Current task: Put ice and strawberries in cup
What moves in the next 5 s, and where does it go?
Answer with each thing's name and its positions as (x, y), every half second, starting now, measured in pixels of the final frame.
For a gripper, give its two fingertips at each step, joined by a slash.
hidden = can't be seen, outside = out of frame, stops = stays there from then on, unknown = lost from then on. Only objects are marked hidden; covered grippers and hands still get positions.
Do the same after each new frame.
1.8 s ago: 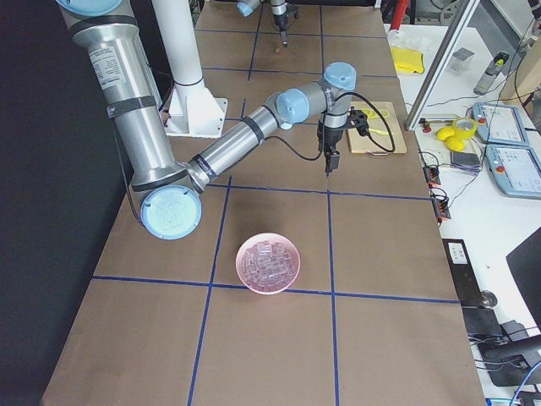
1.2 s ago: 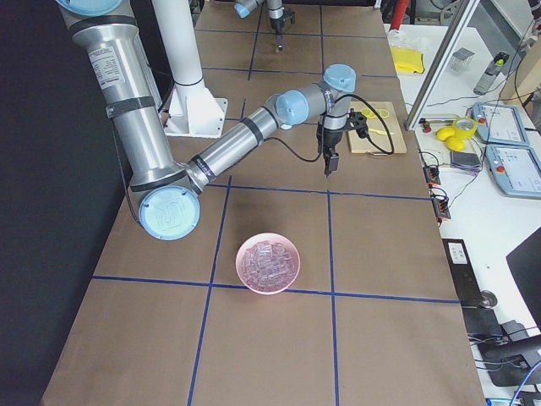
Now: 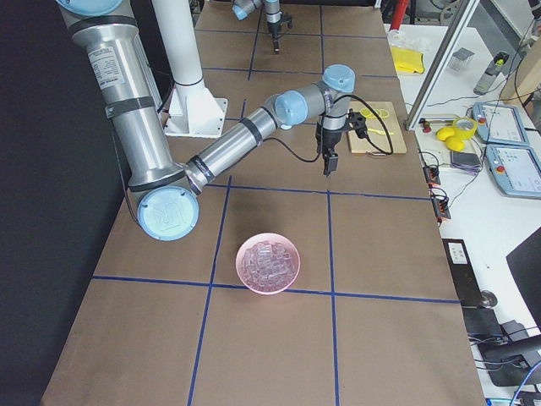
small red strawberry: (277, 51) (278, 49) (280, 47) (281, 45) (282, 61) (284, 77) (285, 91) (286, 102) hidden hidden hidden
robot's left gripper: (275, 45)/(275, 51) (276, 46)/(276, 50) (276, 43)/(276, 46) (280, 42)/(280, 45) (287, 51)/(287, 54) (283, 73)/(284, 76) (283, 94)/(283, 98) (284, 103)/(284, 107) (284, 103)/(285, 108) (286, 97)/(287, 107) (302, 73)/(302, 84)
robot's right gripper: (320, 154)/(326, 173) (319, 155)/(325, 175) (319, 155)/(325, 175) (317, 159)/(323, 179) (315, 174)/(322, 196) (312, 196)/(320, 220) (312, 212)/(320, 237) (313, 217)/(321, 242) (313, 217)/(321, 242) (313, 221)/(321, 246) (314, 243)/(321, 271)

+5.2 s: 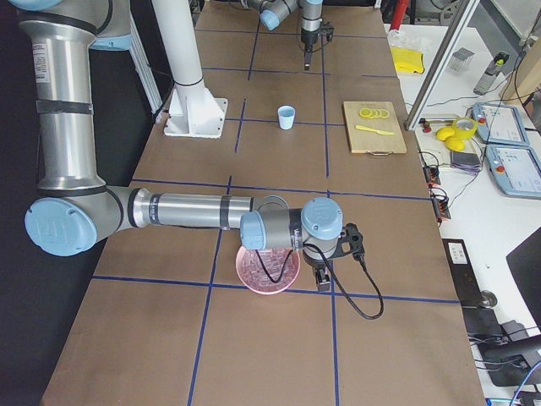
robot's left gripper: (306, 57)/(305, 68) (316, 22)/(314, 32) outside/(315, 5) outside outside outside stops
robot's right gripper: (313, 253)/(320, 283) (308, 261)/(314, 292) (307, 262)/(312, 294) (307, 264)/(306, 296) (304, 271)/(302, 303) (304, 272)/(302, 303) (306, 268)/(305, 300) stops

